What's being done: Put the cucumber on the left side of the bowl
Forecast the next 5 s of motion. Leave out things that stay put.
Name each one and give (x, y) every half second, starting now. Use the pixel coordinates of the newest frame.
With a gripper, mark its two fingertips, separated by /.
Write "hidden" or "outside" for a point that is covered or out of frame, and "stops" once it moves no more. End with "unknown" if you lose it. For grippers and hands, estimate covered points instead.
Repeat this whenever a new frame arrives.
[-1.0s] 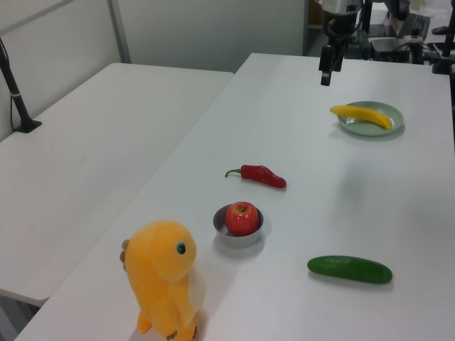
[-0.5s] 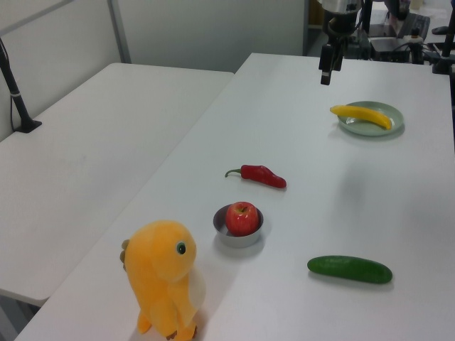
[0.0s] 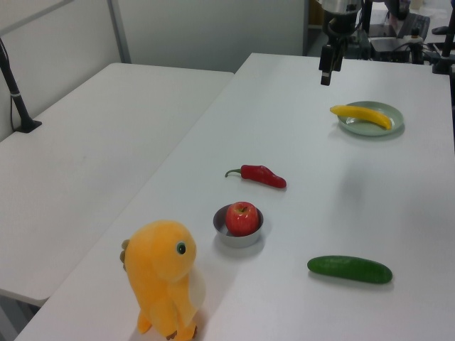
green cucumber: (350, 269) (350, 269) (350, 269) (350, 269) (350, 268) (350, 264) (348, 262) (317, 246) (272, 229) (242, 224) (240, 229)
gripper: (336, 71)/(326, 84) (336, 89)/(327, 103) (329, 135)/(323, 151) (335, 182)/(329, 203) (353, 227)/(350, 254) (353, 245)/(353, 275) (351, 257)/(350, 272) (329, 247)/(326, 262) (278, 225)/(272, 236) (247, 223)/(239, 233) (245, 228)/(238, 239)

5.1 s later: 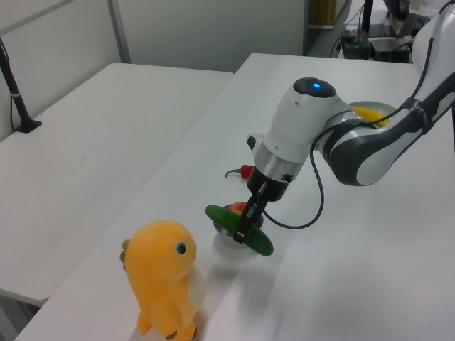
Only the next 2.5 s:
green cucumber: (240, 229) (238, 240) (236, 248) (232, 268) (237, 261) (237, 261)
gripper: (245, 228)/(238, 239) (242, 240)/(235, 251) (242, 241)/(235, 252) (243, 235)/(233, 251) (242, 205)/(227, 224) (302, 120)/(288, 144)

